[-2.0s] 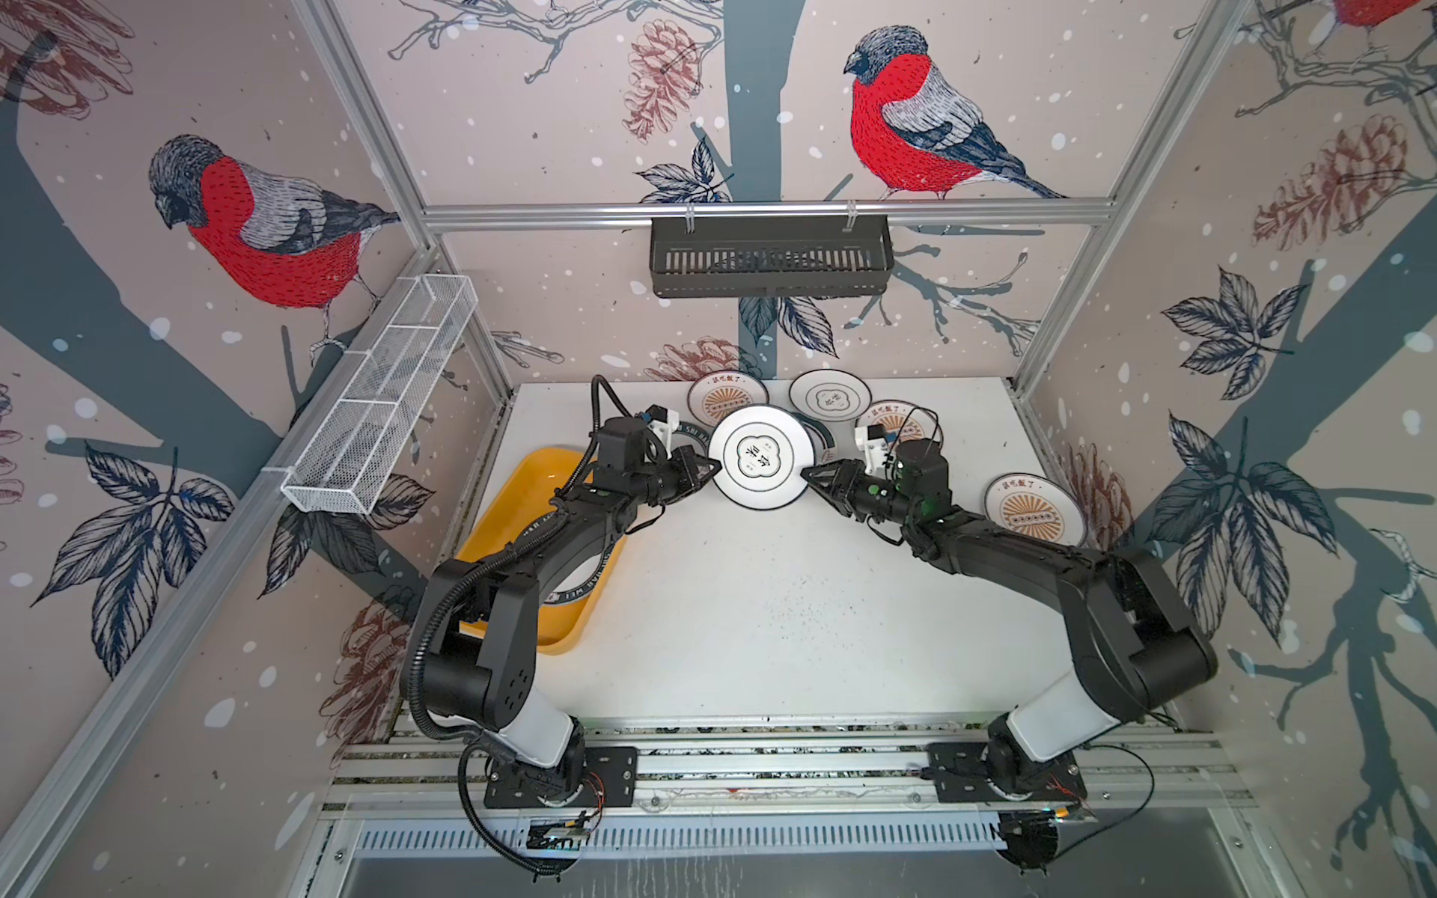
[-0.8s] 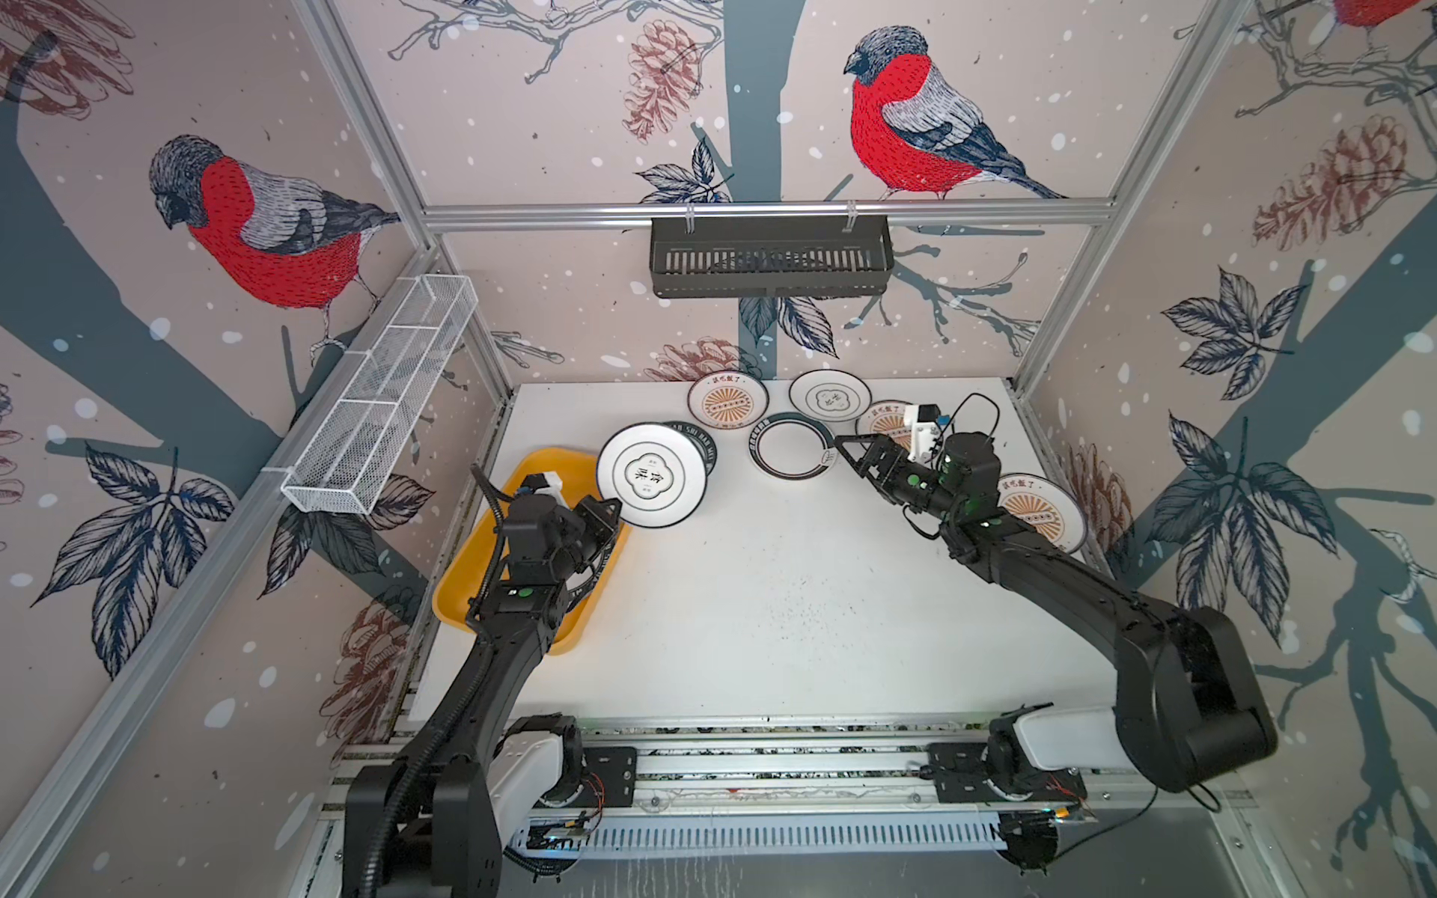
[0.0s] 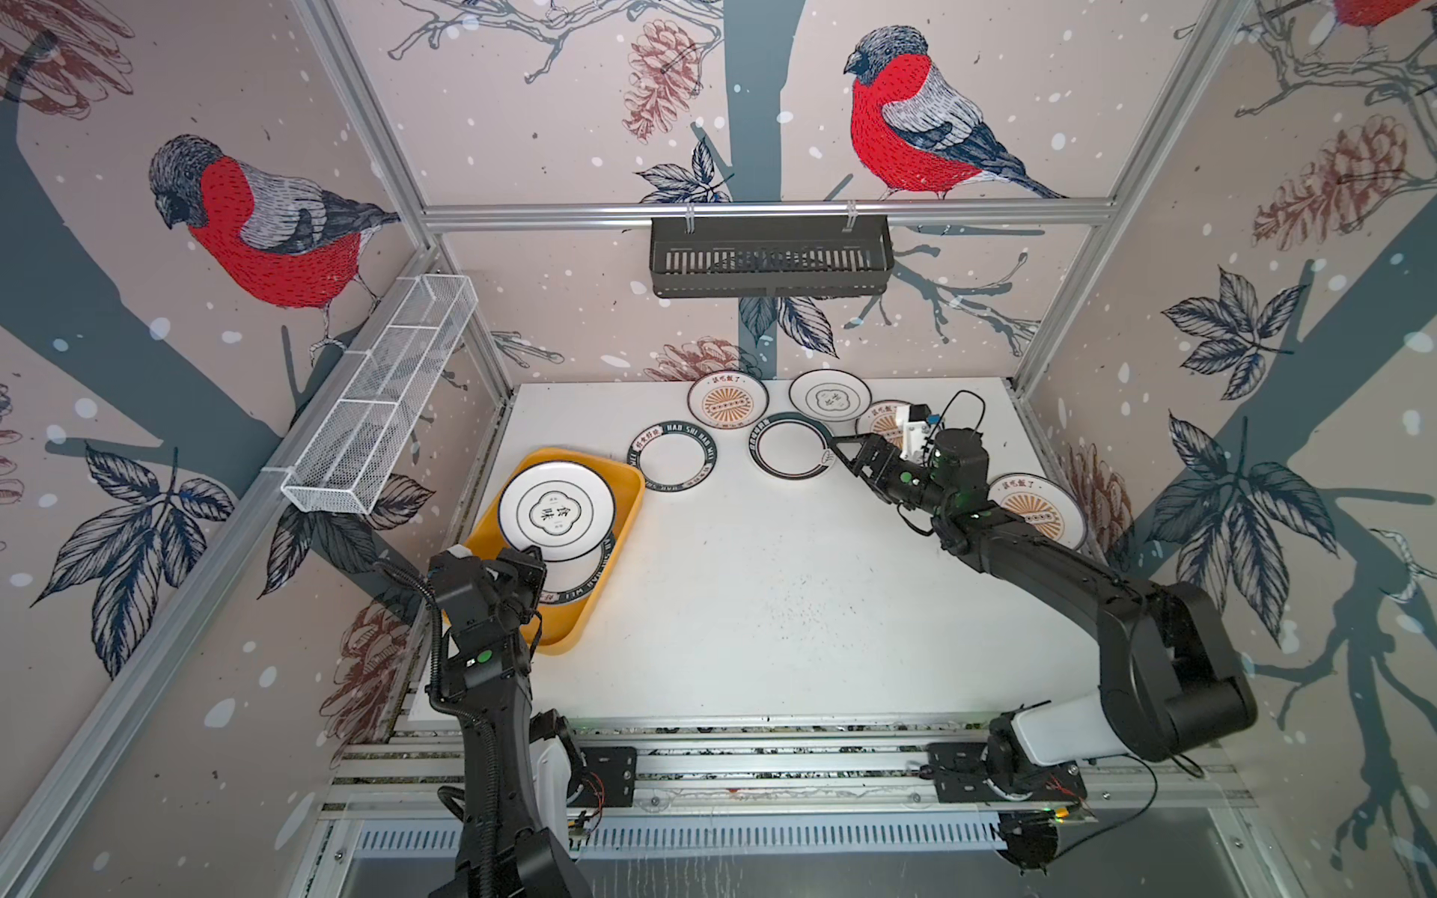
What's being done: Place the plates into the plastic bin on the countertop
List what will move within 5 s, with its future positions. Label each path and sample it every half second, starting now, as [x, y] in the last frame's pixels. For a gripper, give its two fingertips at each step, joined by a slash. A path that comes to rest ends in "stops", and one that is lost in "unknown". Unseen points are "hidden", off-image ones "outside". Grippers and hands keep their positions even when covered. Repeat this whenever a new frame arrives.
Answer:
white plate with black characters: [557, 510] [554, 528] [560, 540] [562, 543] stops
robot's left gripper: [536, 551]/[537, 548] [532, 569]/[532, 566] [539, 577]/[539, 574] [540, 579]/[541, 576] [538, 586]/[544, 569] [531, 599]/[546, 560] [521, 591]/[542, 547] [545, 526]/[581, 497] [644, 464]/[683, 463] [678, 437]/[717, 441] [683, 458]/[720, 462]
robot's right gripper: [830, 441]/[852, 463] [831, 442]/[852, 465] [829, 444]/[850, 466] [828, 443]/[850, 466] [825, 443]/[848, 466] [825, 443]/[848, 465] [823, 442]/[847, 465] [811, 428]/[835, 454] [801, 433]/[825, 461] [806, 437]/[829, 469] [814, 446]/[836, 477]

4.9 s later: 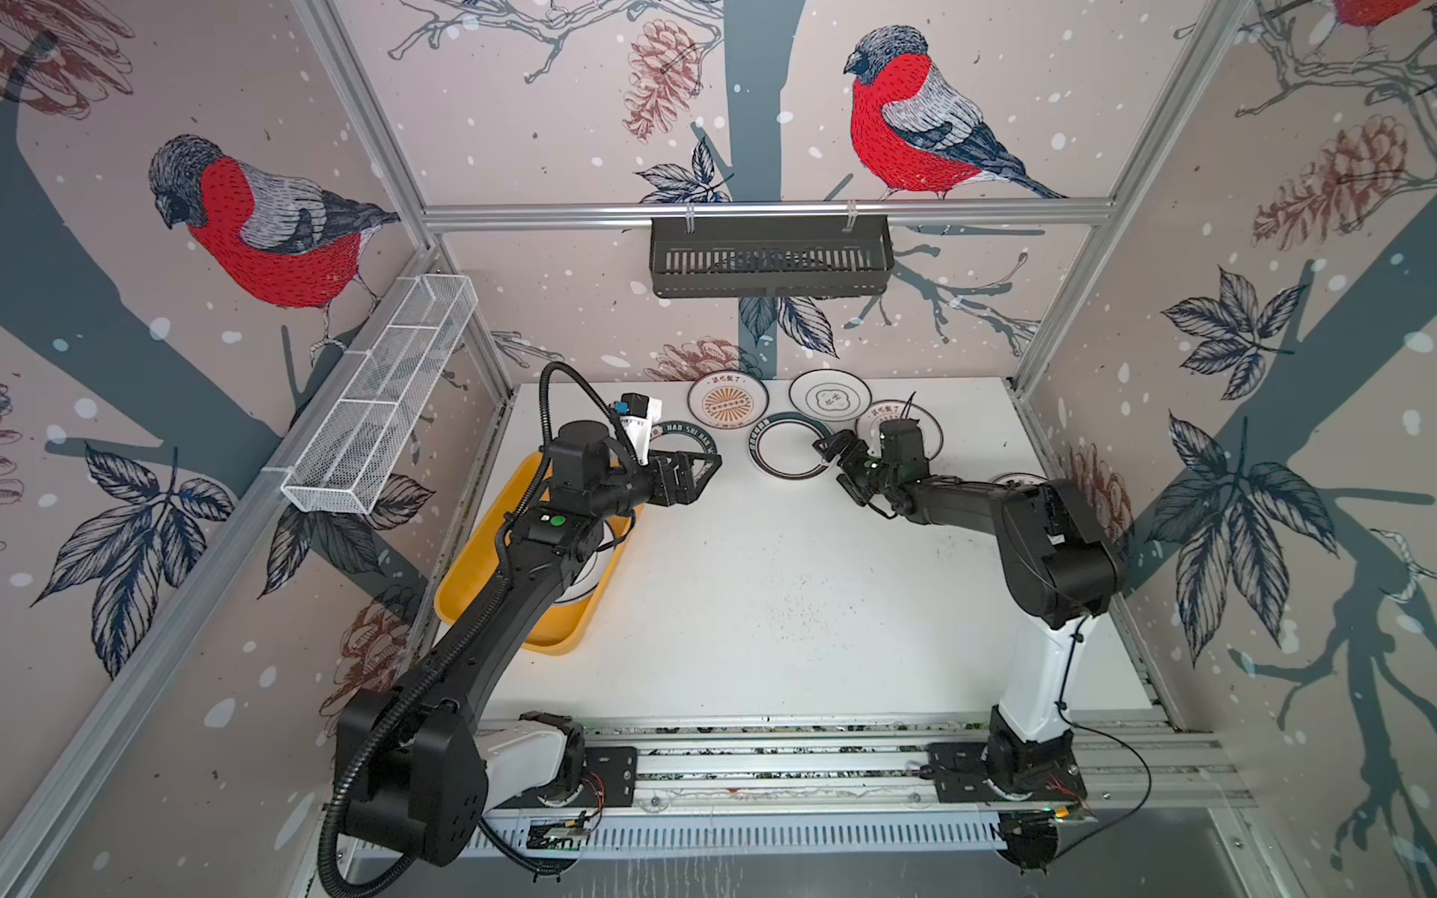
plate with green and red rim: [790, 445] [790, 445] [790, 445] [790, 445] [790, 448] [794, 456] [776, 451] [753, 443] [736, 439] [727, 441] [719, 444]
robot's left gripper: [681, 456]/[719, 459] [684, 458]/[721, 462] [688, 461]/[724, 464] [684, 456]/[722, 460] [681, 453]/[720, 457] [680, 455]/[719, 457] [679, 465]/[718, 462] [663, 471]/[697, 459] [662, 473]/[690, 460] [664, 471]/[683, 462] [672, 467]/[675, 465]
robot's right gripper: [814, 444]/[836, 476] [812, 450]/[832, 480] [812, 452]/[826, 474] [817, 463]/[822, 473] [820, 470]/[822, 473] [825, 474]/[826, 476] [824, 471]/[825, 473] [801, 450]/[803, 451] [775, 447]/[776, 448] [765, 450]/[766, 451] [762, 453]/[764, 455]

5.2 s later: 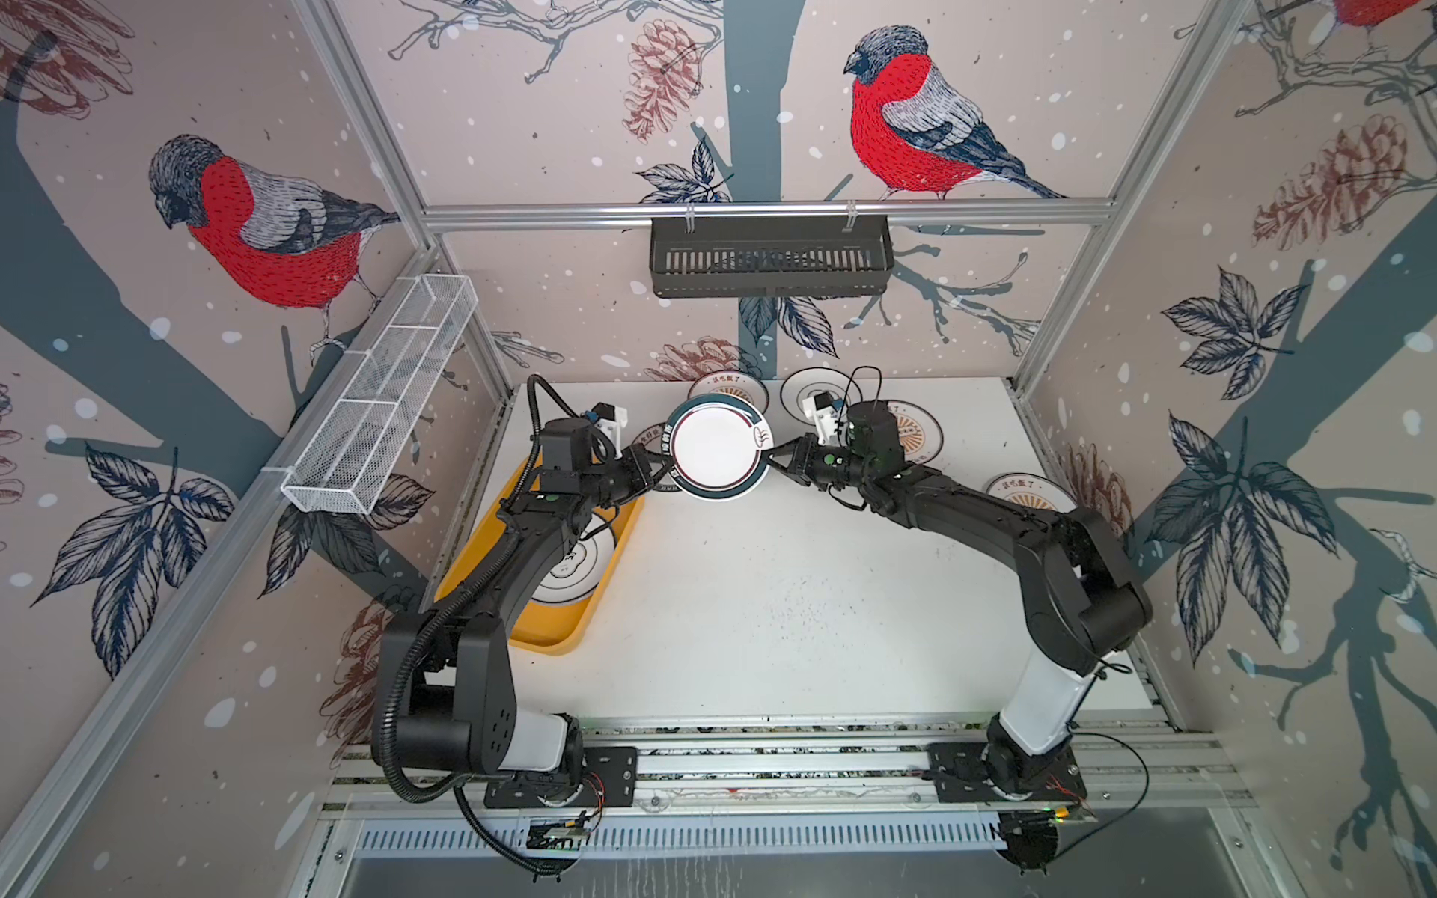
plate with green and red rim: [716, 445] [716, 447] [713, 453] [690, 459] [637, 484] [583, 510] [560, 532] [559, 545] [562, 551] stops
robot's left gripper: [671, 462]/[674, 461] [672, 462]/[673, 461] [669, 464]/[670, 463] [655, 478]/[657, 477] [591, 510]/[592, 508] [547, 547]/[547, 544] [524, 567]/[526, 564] [537, 579]/[538, 576] [534, 587]/[541, 570] [529, 602]/[544, 560] [520, 593]/[541, 545]
robot's right gripper: [762, 455]/[763, 456] [759, 452]/[764, 457] [758, 438]/[779, 456] [797, 427]/[820, 447] [826, 417]/[852, 430] [835, 419]/[863, 430] [842, 421]/[872, 435] [853, 424]/[883, 443] stops

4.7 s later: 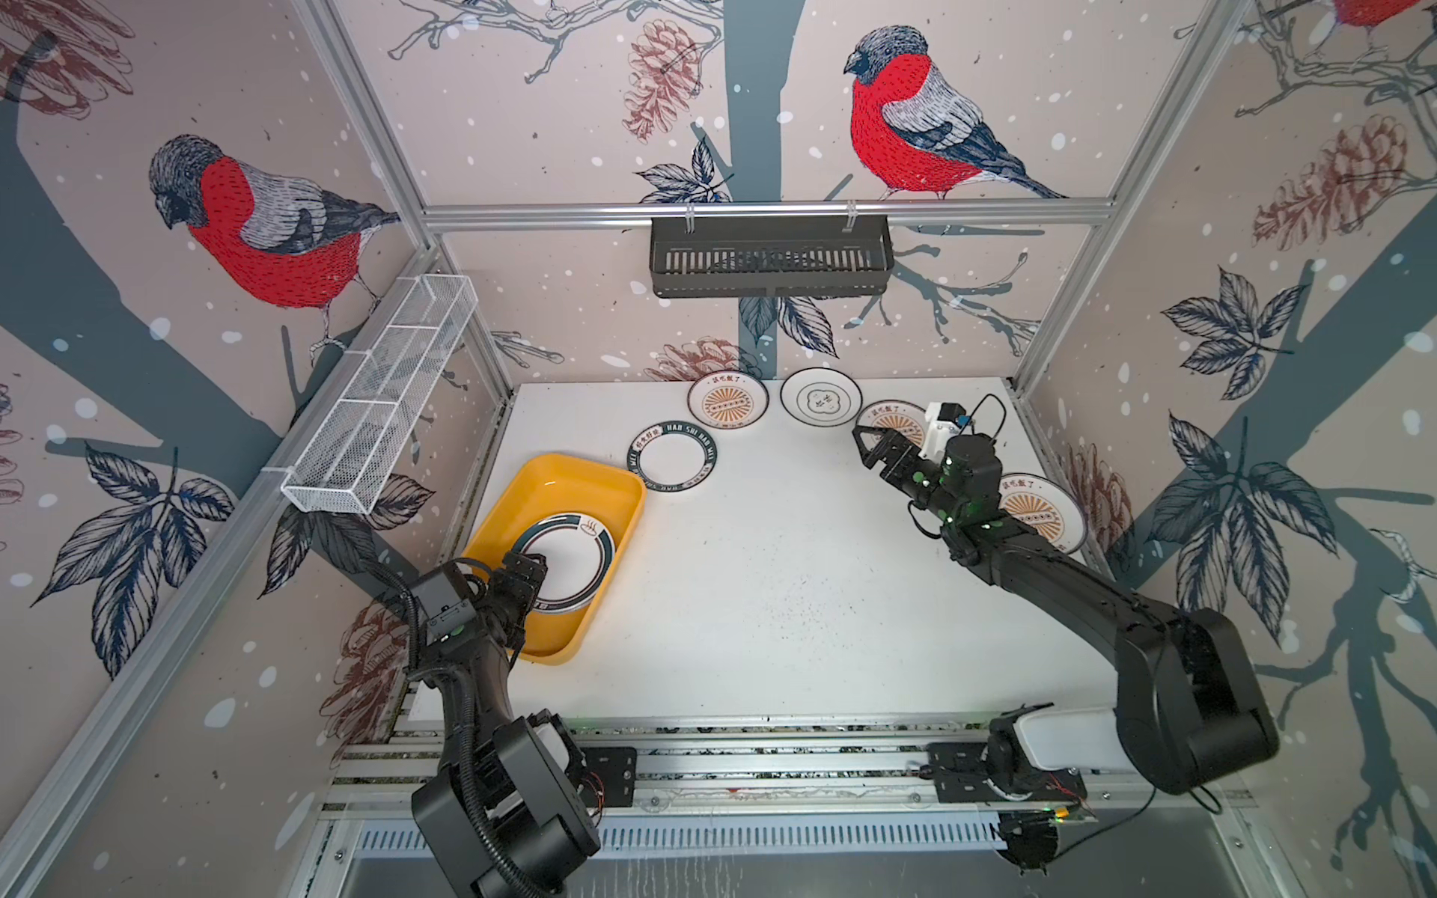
robot's left gripper: [523, 607]/[542, 558] [531, 557]/[560, 516] [573, 516]/[608, 487] [623, 460]/[657, 450] [696, 425]/[730, 430] [725, 457]/[759, 470] [743, 472]/[774, 485] [745, 473]/[777, 487] [745, 477]/[777, 491] [738, 469]/[774, 484] [735, 464]/[771, 481]
robot's right gripper: [856, 429]/[886, 451] [854, 426]/[884, 447] [852, 426]/[883, 449] [854, 429]/[886, 453] [883, 449]/[909, 482] [908, 454]/[934, 491] [972, 467]/[990, 511] [1027, 509]/[1033, 559] [1029, 526]/[1028, 573] [1028, 525]/[1024, 560] [1025, 541]/[1021, 561]

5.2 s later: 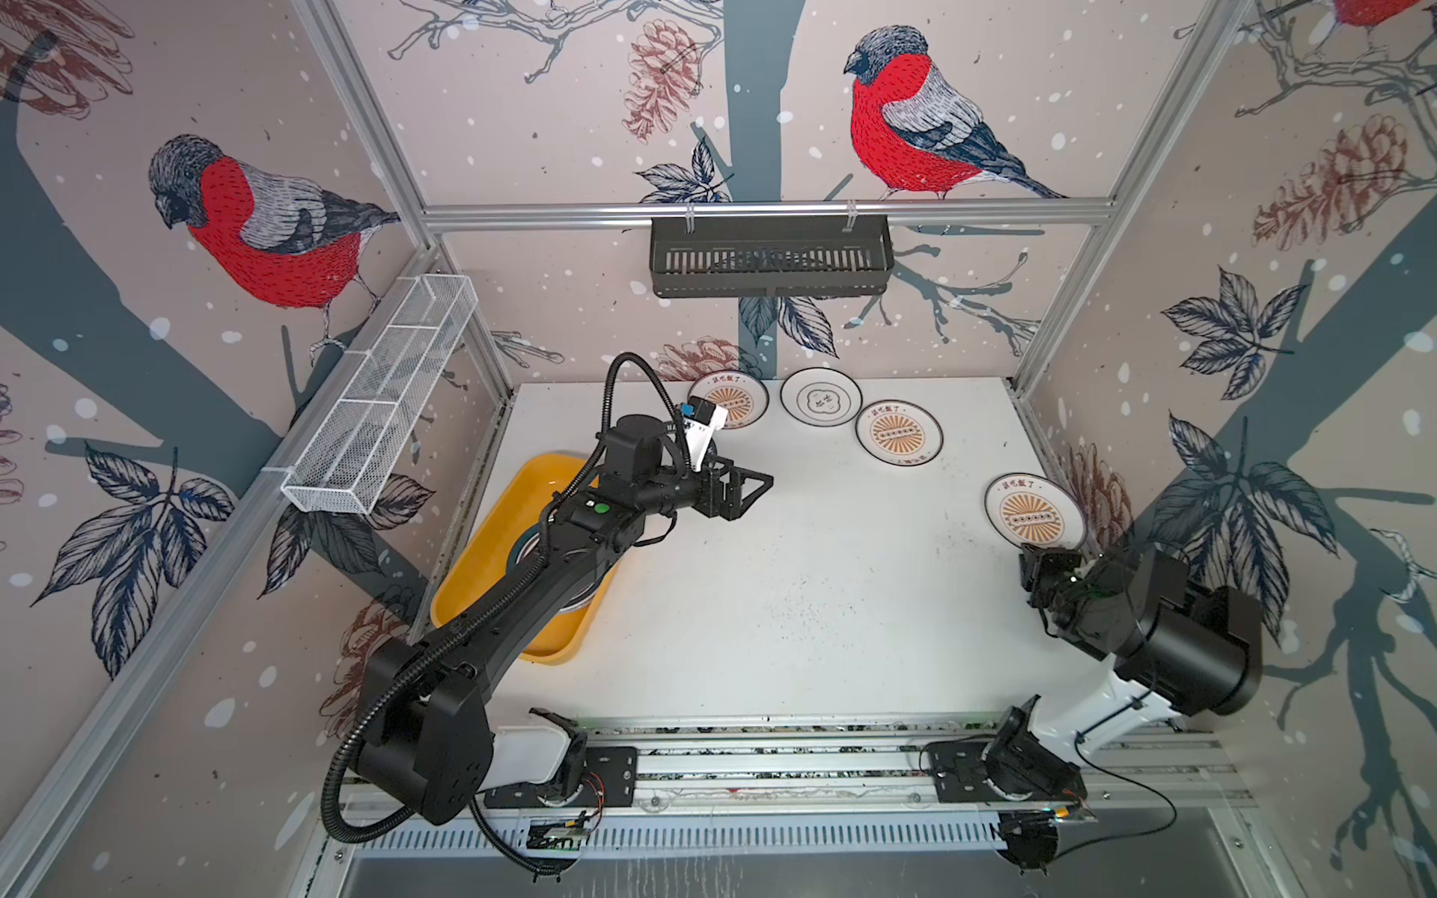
orange sunburst plate: [1035, 512] [1031, 512] [1031, 514] [1003, 488] [975, 462] [939, 444] [885, 437] [818, 437] [760, 442] [735, 439] [726, 439]
robot's left gripper: [735, 464]/[771, 481] [735, 465]/[772, 481] [735, 466]/[772, 482] [736, 467]/[772, 482] [734, 469]/[772, 482] [723, 469]/[763, 477] [691, 467]/[730, 462] [671, 472]/[705, 457] [666, 469]/[696, 453] stops
robot's right gripper: [1023, 549]/[1020, 560] [1021, 556]/[1020, 560] [1025, 555]/[1024, 558] [1031, 537]/[1031, 540] [996, 496]/[997, 499] [951, 482]/[951, 485] [908, 474]/[909, 476] [848, 469]/[849, 471] [793, 470]/[794, 472] [773, 469]/[774, 471] [762, 465]/[763, 467]

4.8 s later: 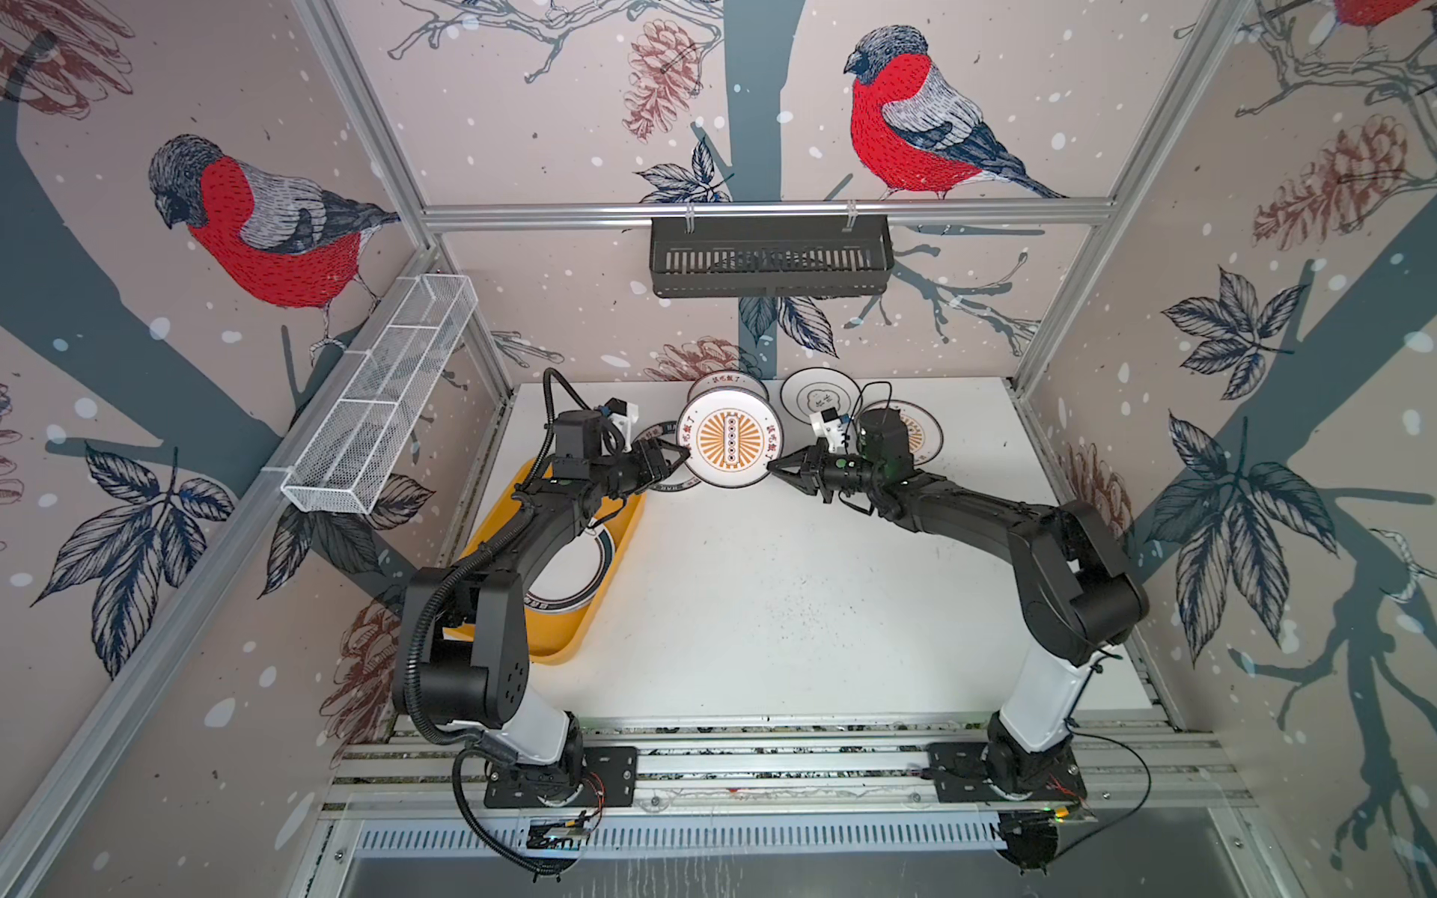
orange sunburst plate: [730, 438] [721, 440] [718, 442] [710, 438] [698, 433] [692, 430] [674, 435] [642, 453] [610, 486] [577, 513] [560, 534]
robot's left gripper: [671, 463]/[688, 452] [677, 455]/[681, 452] [677, 453]/[678, 452] [668, 451]/[669, 450] [658, 448]/[659, 447] [651, 445]/[652, 444] [642, 444]/[643, 442] [601, 477]/[602, 475] [571, 514]/[572, 512] [545, 547]/[546, 544] [528, 569]/[529, 566]
robot's right gripper: [768, 466]/[768, 467] [758, 466]/[759, 468] [755, 463]/[759, 471] [765, 444]/[779, 464] [805, 423]/[829, 448] [845, 417]/[872, 443] [886, 414]/[916, 442] [893, 421]/[923, 450] stops

